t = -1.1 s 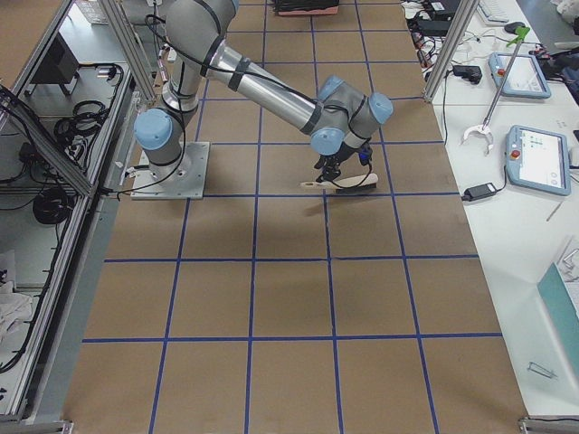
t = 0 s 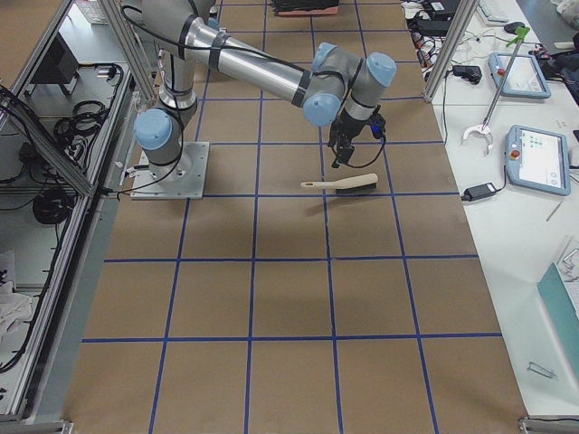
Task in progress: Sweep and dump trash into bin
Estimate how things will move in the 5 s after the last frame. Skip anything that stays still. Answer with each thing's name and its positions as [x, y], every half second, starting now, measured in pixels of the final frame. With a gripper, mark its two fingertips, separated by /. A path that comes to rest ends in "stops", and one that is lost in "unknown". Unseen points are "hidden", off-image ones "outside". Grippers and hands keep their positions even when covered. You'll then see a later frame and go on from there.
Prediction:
beige dustpan: hidden hidden hidden [353, 15] [351, 32] [349, 50] [346, 52] stops
robot's left gripper: outside outside outside [347, 8]/[341, 8] [350, 22]/[343, 22] [349, 24]/[342, 24] [346, 25]/[339, 25] [346, 24]/[337, 24] [347, 23]/[337, 23] [349, 15]/[339, 17] [347, 16]/[337, 18]
robot's right gripper: [330, 149]/[333, 168] [332, 115]/[335, 134] [328, 74]/[330, 91] [333, 63]/[334, 81] [331, 58]/[330, 76] stops

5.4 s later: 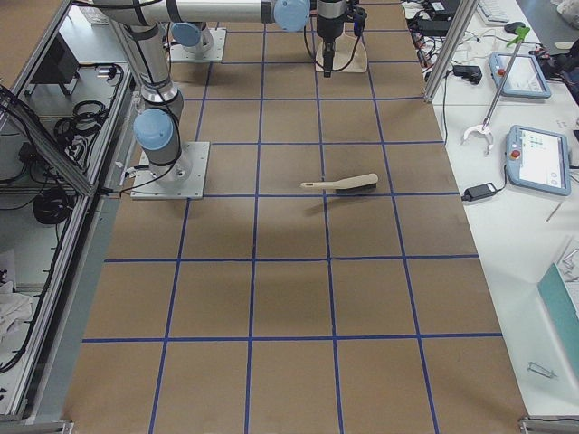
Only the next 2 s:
robot's left gripper: [349, 19]/[335, 24] [352, 13]/[338, 23] [346, 8]/[337, 19] outside/[325, 6] outside/[310, 3]

